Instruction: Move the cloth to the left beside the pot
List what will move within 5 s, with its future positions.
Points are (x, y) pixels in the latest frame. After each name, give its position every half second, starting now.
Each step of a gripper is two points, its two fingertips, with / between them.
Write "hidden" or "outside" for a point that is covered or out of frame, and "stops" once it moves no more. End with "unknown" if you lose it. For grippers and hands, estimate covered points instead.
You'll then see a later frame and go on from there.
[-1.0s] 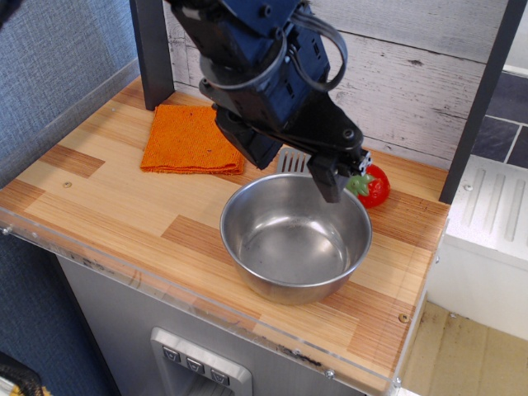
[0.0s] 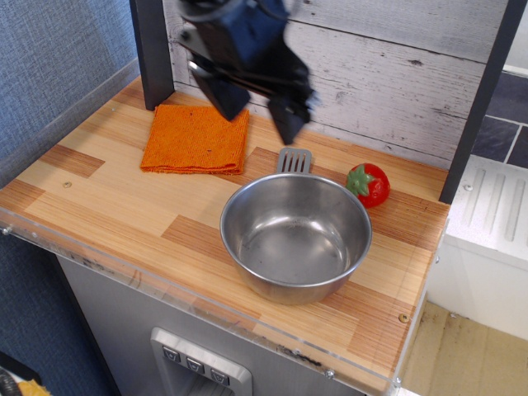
orange folded cloth: (197, 139) (197, 139) (197, 139) (197, 139) (197, 139) (200, 140) (204, 141) (205, 155) (200, 186) (193, 206) (191, 215)
black robot gripper: (230, 120)/(288, 144) (209, 95)/(260, 117) (191, 86)/(239, 101) (189, 104)/(234, 117) (176, 118)/(218, 131) (170, 130)/(212, 144) (174, 140)/(215, 155) (175, 154)/(217, 169) (166, 184)/(213, 199) (158, 206)/(207, 222) (151, 211)/(202, 229)

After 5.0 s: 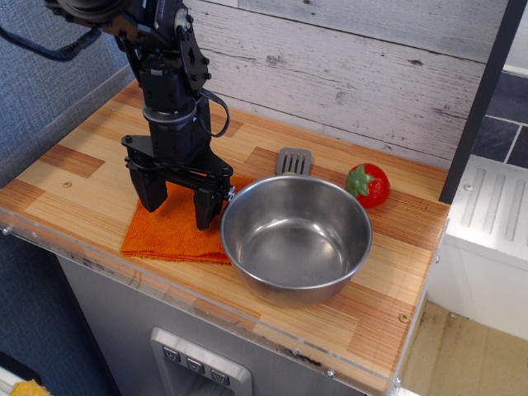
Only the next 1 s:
black robot gripper: (151, 211)/(202, 229) (159, 169)/(213, 187) (163, 82)/(224, 101)

